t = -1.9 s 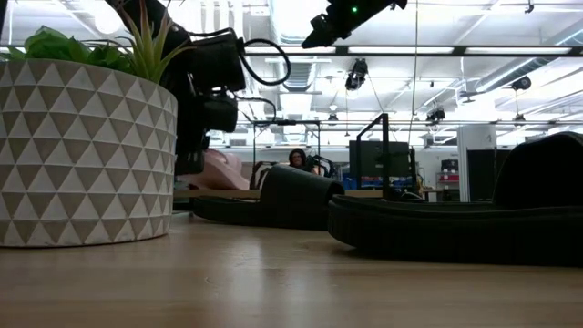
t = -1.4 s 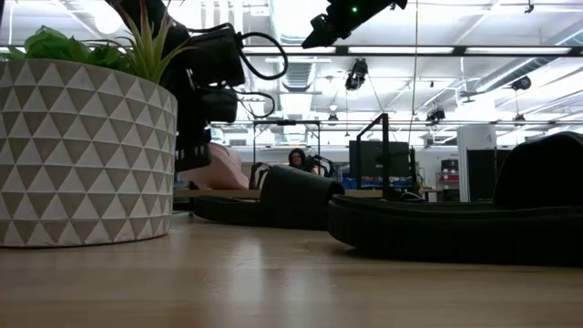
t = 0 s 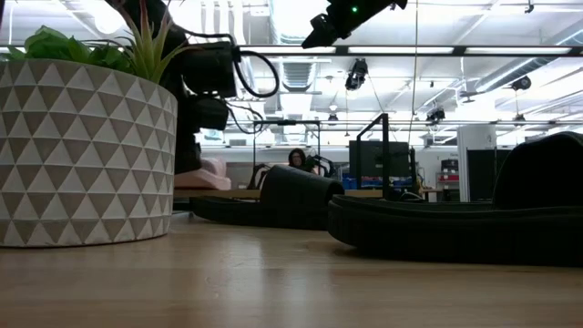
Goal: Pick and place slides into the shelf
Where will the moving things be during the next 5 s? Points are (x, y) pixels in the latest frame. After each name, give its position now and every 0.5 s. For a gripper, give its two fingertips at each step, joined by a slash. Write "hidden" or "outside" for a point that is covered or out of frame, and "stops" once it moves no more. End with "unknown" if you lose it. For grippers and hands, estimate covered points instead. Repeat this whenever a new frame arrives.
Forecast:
robot's left gripper: (187, 159)/(188, 168) (197, 147)/(198, 164) (192, 125)/(193, 134) (222, 41)/(215, 35) (200, 33)/(194, 28) (190, 40)/(183, 37) (192, 43)/(185, 41) (195, 51)/(188, 50) (198, 56)/(190, 56) (199, 59)/(192, 60) (202, 61)/(195, 63)
robot's right gripper: (304, 47)/(310, 43) (304, 47)/(310, 43) (304, 47)/(310, 43) (305, 36)/(311, 32) outside outside outside outside outside outside outside

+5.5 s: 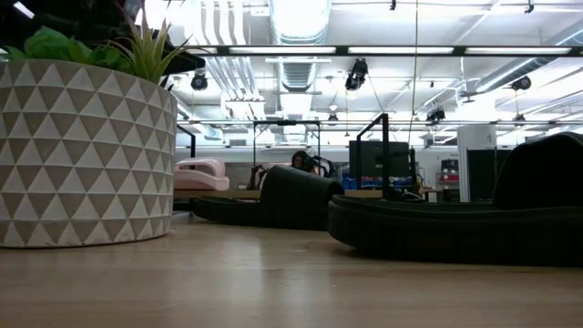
pink slide sandal: hidden hidden hidden hidden hidden hidden hidden hidden hidden (536, 89) (446, 20)
black slide sandal: (501, 206) (501, 206) (501, 206) (501, 206) (501, 206) (501, 206) (501, 206) (501, 206) (477, 207) (441, 209) (441, 209)
robot's left gripper: (203, 63)/(196, 65) (205, 65)/(198, 67) (209, 69)/(202, 73) (211, 68)/(205, 72) (213, 68)/(207, 72) (213, 68)/(207, 72) (213, 68)/(207, 71) (214, 66)/(208, 69) (214, 64)/(208, 68) (214, 63)/(208, 67) (215, 57)/(210, 58)
robot's right gripper: outside outside outside outside outside outside outside outside outside (559, 62)/(558, 63) (427, 9)/(427, 9)

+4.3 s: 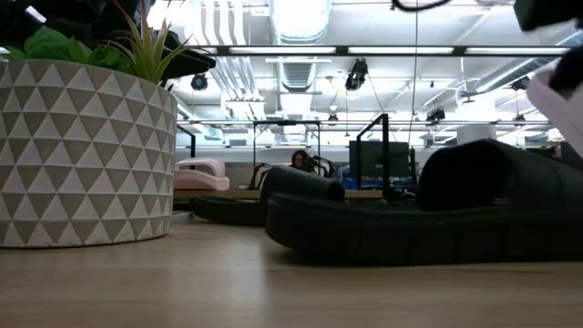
pink slide sandal: (572, 117) (482, 48) (442, 28) (406, 22) (368, 15) (351, 12) (348, 10) (349, 11) (345, 15) (332, 21) (318, 27)
robot's left gripper: (214, 64)/(208, 67) (214, 60)/(209, 63) (218, 41)/(214, 35) (242, 47)/(240, 47) (244, 43)/(243, 61) (256, 24)/(259, 53) (279, 21)/(281, 52) (292, 19)/(293, 50) (292, 17)/(292, 47) (298, 16)/(298, 42) (294, 33)/(294, 36)
robot's right gripper: outside (436, 23)/(436, 23) (422, 12)/(423, 12) (389, 26)/(389, 26) outside outside outside outside outside outside/(320, 0) outside

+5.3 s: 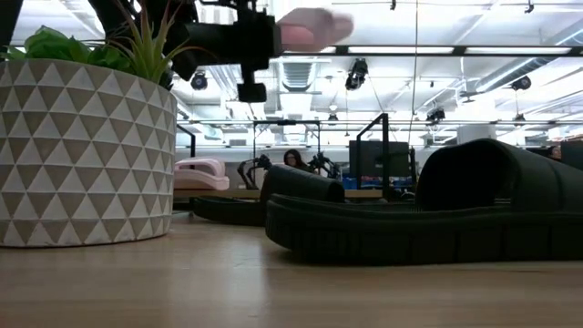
pink slide sandal: (310, 30) (282, 54) (271, 52) (271, 32) (279, 18) (288, 12) (297, 20) (299, 35) (292, 44) (286, 35) (284, 36)
robot's left gripper: (279, 46)/(280, 48) (252, 58)/(252, 60) (237, 41)/(237, 43) (240, 33)/(240, 35) (244, 20)/(245, 21) (248, 12)/(248, 13) (237, 28)/(239, 42) (223, 9)/(226, 25) outside/(228, 5) (235, 2)/(237, 22) outside/(233, 13)
robot's right gripper: outside outside outside (330, 17)/outside (328, 28)/(321, 9) (327, 24)/(323, 13) (332, 31)/(331, 27) (338, 52)/(336, 49) (331, 64)/(329, 61) (323, 57)/(321, 53) (325, 67)/(323, 64)

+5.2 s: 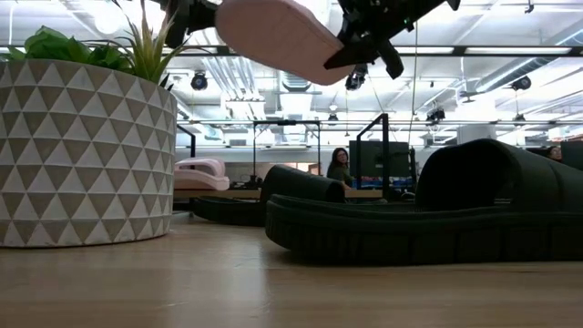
pink slide sandal: (285, 38) (289, 44) (293, 49) (284, 54) (270, 60) (266, 80) (263, 113) (262, 143) (259, 162) (254, 169) (250, 172)
robot's left gripper: outside/(238, 18) (256, 8)/(257, 26) (272, 21)/(273, 36) (270, 31)/(270, 32) (251, 37)/(251, 37) (251, 69)/(251, 69) (251, 95)/(251, 95) (252, 124)/(252, 124) (250, 145)/(250, 145) (246, 152)/(246, 152) (247, 161)/(248, 168)
robot's right gripper: (324, 66)/(322, 63) (326, 69)/(325, 65) (326, 68)/(324, 65) (324, 66)/(323, 63) (331, 64)/(334, 54) (329, 63)/(338, 59) (331, 67)/(339, 63) (332, 69)/(340, 64) (333, 71)/(341, 66) stops

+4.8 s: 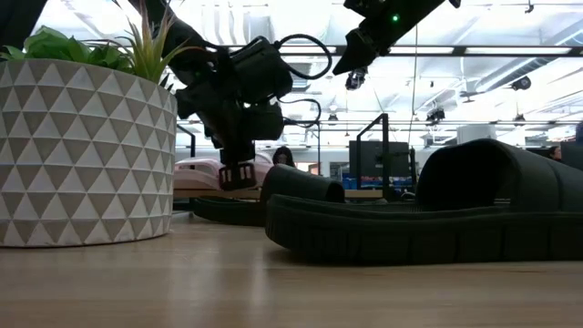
robot's left gripper: (243, 153)/(243, 155) (250, 154)/(251, 171) (251, 144)/(251, 160) (247, 118)/(247, 130) (253, 75)/(249, 75) (218, 14)/(207, 3) (197, 27)/(186, 17) (193, 39)/(181, 31) (204, 52)/(195, 42) (230, 105)/(237, 84) (263, 143)/(277, 121)
robot's right gripper: (334, 73)/(341, 68) (334, 75)/(342, 70) (335, 77)/(342, 71) (336, 79)/(343, 73) (338, 85)/(344, 80) (344, 60)/(345, 59) (389, 20)/(381, 22) (417, 30)/(402, 26) (416, 52)/(400, 49) (416, 54)/(400, 50) (420, 63)/(403, 55)

